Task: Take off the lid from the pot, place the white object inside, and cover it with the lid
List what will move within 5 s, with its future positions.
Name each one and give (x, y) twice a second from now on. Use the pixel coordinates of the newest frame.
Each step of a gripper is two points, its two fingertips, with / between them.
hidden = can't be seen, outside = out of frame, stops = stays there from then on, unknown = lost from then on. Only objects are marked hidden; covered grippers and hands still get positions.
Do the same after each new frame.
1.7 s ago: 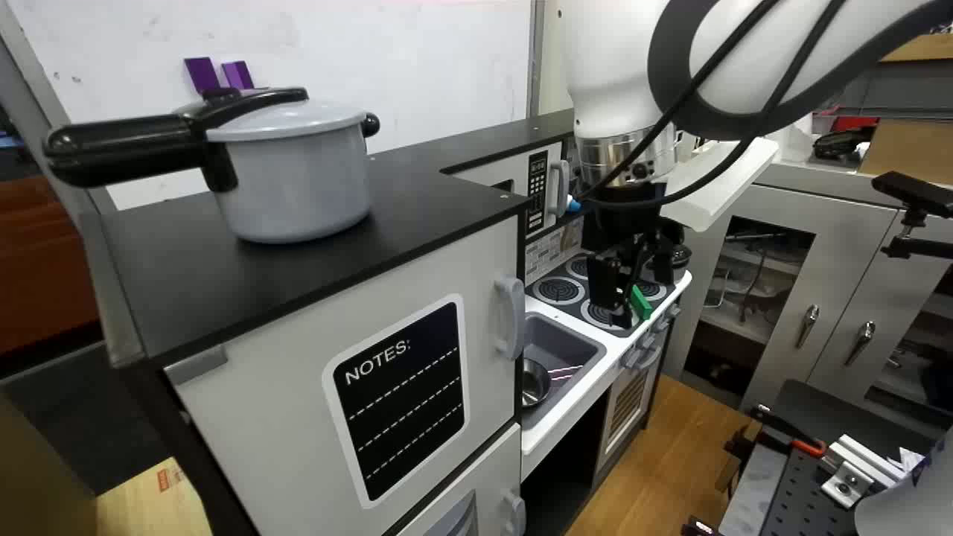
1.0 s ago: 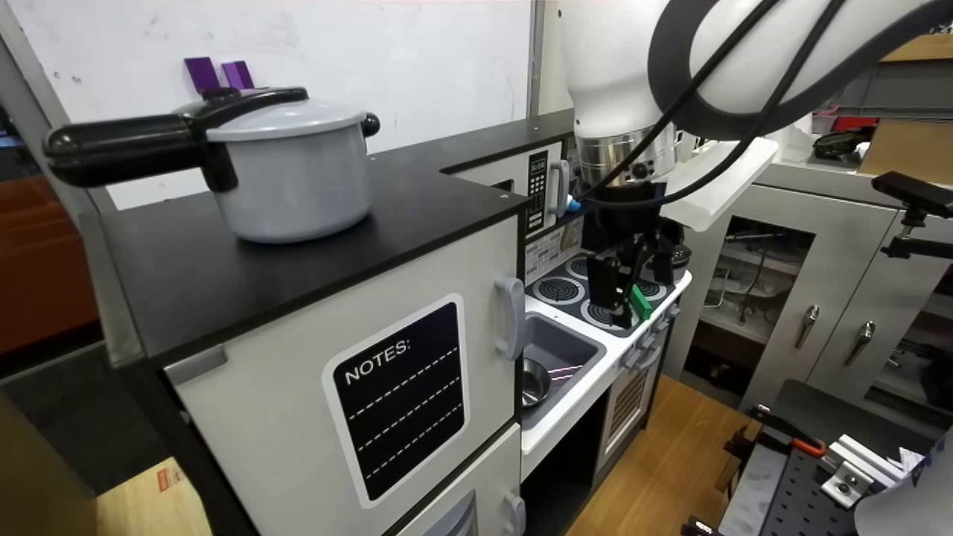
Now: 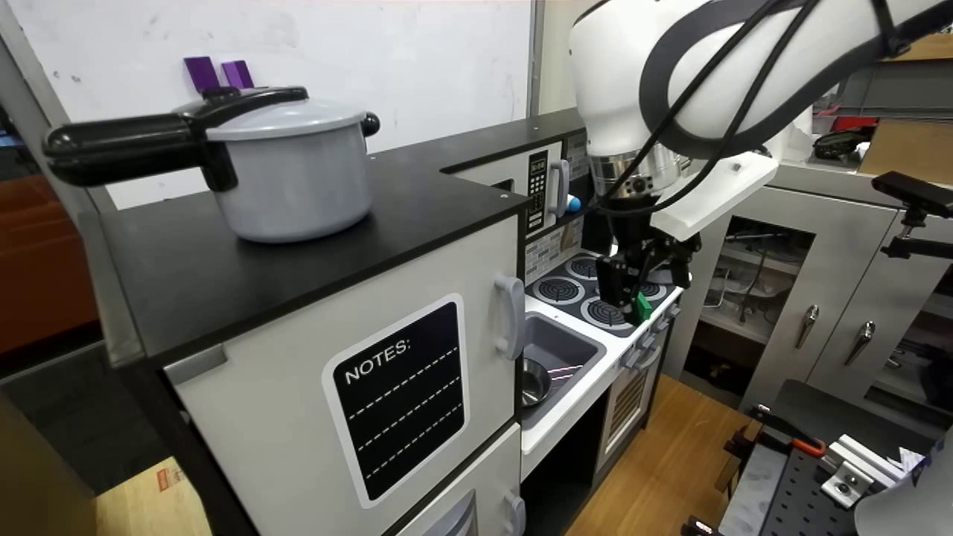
gripper: (676, 285)/(633, 319) (695, 285)/(646, 311) (712, 257)/(658, 274) (716, 257)/(660, 273) (716, 257)/(660, 273) (712, 256)/(656, 269) (718, 254)/(662, 264) (712, 260)/(657, 268) (712, 260)/(656, 268) (705, 233)/(654, 236) (721, 226)/(671, 229)

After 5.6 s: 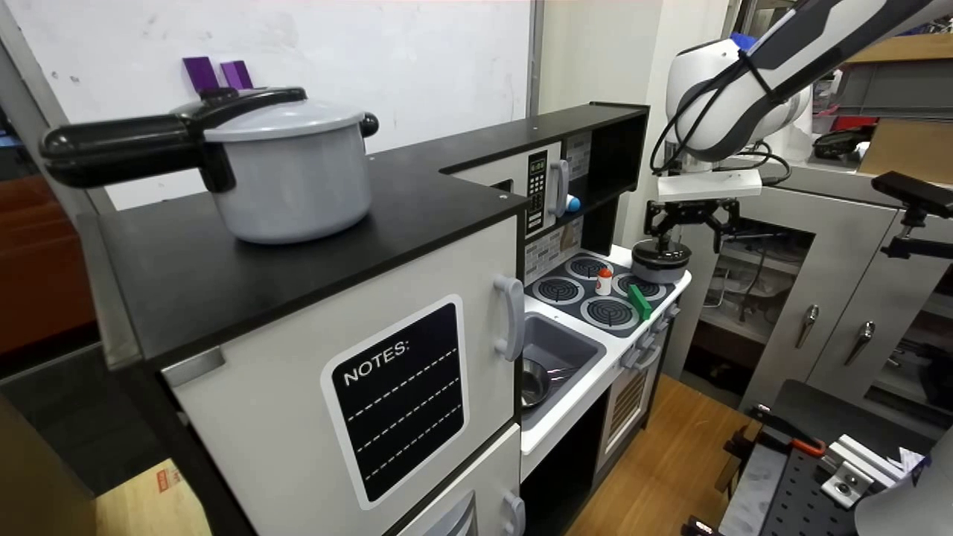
gripper: (713, 250)/(662, 252) (708, 248)/(660, 249) (706, 247)/(658, 247) (706, 245)/(659, 244) (707, 239)/(662, 236) (697, 239)/(656, 234) (690, 235)/(650, 231) (689, 236)/(649, 232) (687, 240)/(647, 237) (686, 242)/(648, 239) (675, 244)/(656, 242)

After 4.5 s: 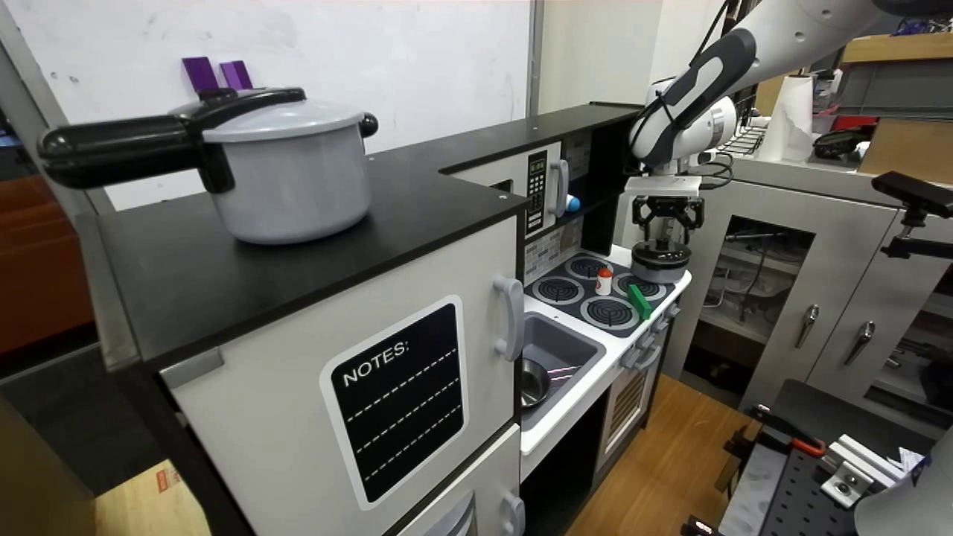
black pot lid: (661, 253) (662, 253) (663, 253) (664, 250) (666, 253) (666, 258) (652, 273) (625, 296) (613, 307) (610, 310) (607, 315)
gripper: (686, 242)/(649, 240) (674, 244)/(657, 242) (672, 243)/(659, 242) (672, 239)/(659, 238) (674, 228)/(660, 228) (674, 251)/(659, 251) (659, 257)/(643, 258) (625, 281)/(610, 284) (611, 290)/(597, 294) (608, 296)/(595, 300) (609, 294)/(582, 303)

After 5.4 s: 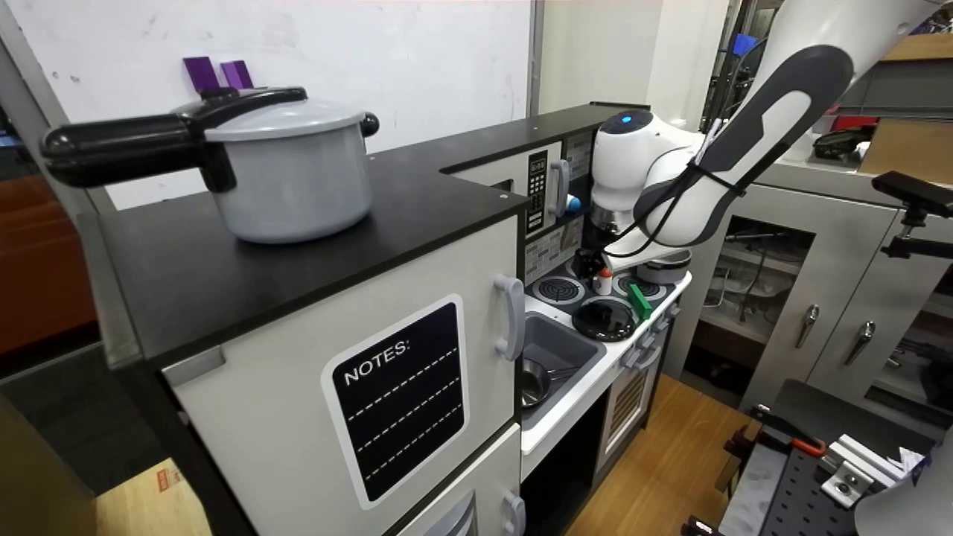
gripper: (628, 274)/(589, 286) (678, 261)/(635, 271) (677, 262)/(635, 272) (667, 265)/(625, 274) (631, 266)/(594, 275) (623, 261)/(588, 271) (622, 262)/(588, 272) (621, 267)/(587, 277) (617, 271)/(591, 277) (612, 273)/(599, 276) (613, 269)/(601, 272)

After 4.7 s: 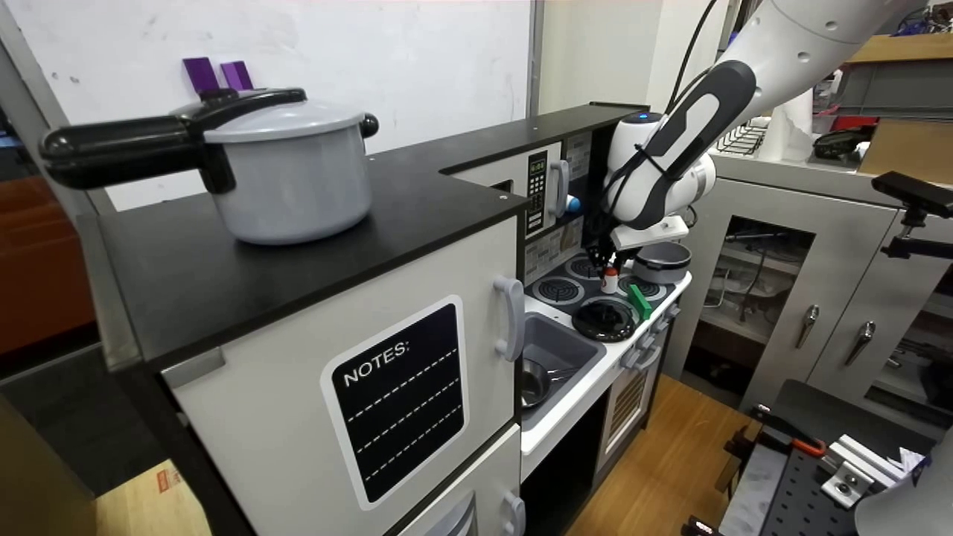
white bottle with orange cap: (610, 278) (610, 268) (625, 244) (654, 234) (667, 237) (664, 239) (666, 245) (663, 252) (665, 252) (673, 247) (676, 250)
gripper: (613, 273)/(601, 276) (612, 261)/(599, 264) (629, 237)/(616, 239) (660, 225)/(647, 228) (672, 230)/(658, 232) (668, 230)/(654, 232) (671, 239)/(657, 241) (667, 244)/(653, 246) (668, 248)/(655, 250) (677, 239)/(663, 242) (679, 240)/(666, 245)

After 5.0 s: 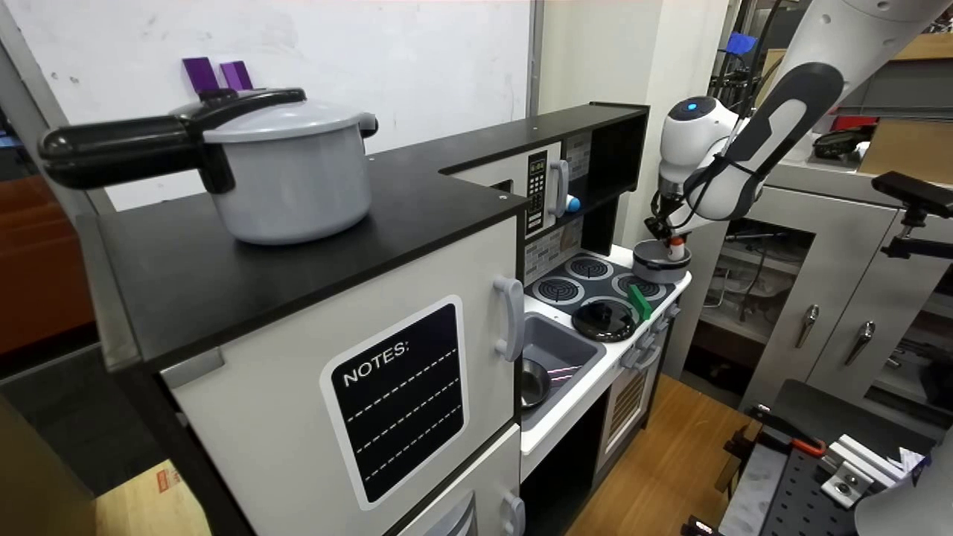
gripper: (679, 240)/(666, 245) (686, 238)/(657, 248) (686, 238)/(649, 251) (671, 267)/(635, 281) (668, 276)/(633, 291) (666, 278)/(631, 293) (646, 292)/(613, 310) (638, 298)/(608, 318) (629, 298)/(601, 319) (621, 303)/(597, 324) (612, 310)/(601, 320)

